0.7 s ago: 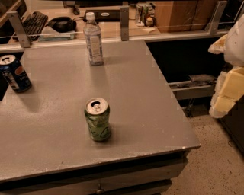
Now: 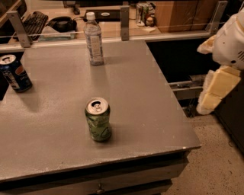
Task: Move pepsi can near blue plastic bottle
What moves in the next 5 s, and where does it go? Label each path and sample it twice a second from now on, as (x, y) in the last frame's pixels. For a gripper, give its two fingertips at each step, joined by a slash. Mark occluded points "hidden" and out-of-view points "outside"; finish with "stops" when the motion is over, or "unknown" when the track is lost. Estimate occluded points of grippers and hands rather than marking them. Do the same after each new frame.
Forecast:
blue Pepsi can: (15, 74) (15, 74) (15, 74) (15, 74) (15, 74) (15, 74) (15, 74) (15, 74) (15, 73) (19, 70) (45, 69)
robot gripper with yellow fingers: (202, 110)/(198, 50) (155, 101)/(153, 48) (125, 95)/(124, 47) (101, 92)/(99, 46) (64, 87)/(64, 40) (34, 89)/(38, 43) (17, 90)/(23, 47) (5, 91)/(15, 53) (5, 84)/(15, 58) (12, 75)/(21, 57) (39, 74)/(47, 55)

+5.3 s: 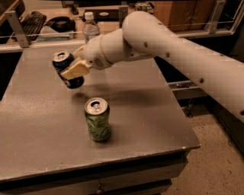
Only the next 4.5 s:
blue Pepsi can: (68, 70) (104, 66) (115, 58) (114, 53) (109, 51) (107, 50) (106, 50) (111, 56) (109, 56) (108, 55)
robot gripper with yellow fingers: (63, 75)/(71, 56) (98, 71)/(107, 54) (110, 63)/(119, 47) (110, 56)/(119, 42) (104, 54)/(113, 40) (102, 53)/(111, 40) (100, 52)/(109, 40) (98, 60)/(113, 37) (102, 67)/(120, 38) (111, 71)/(128, 39)

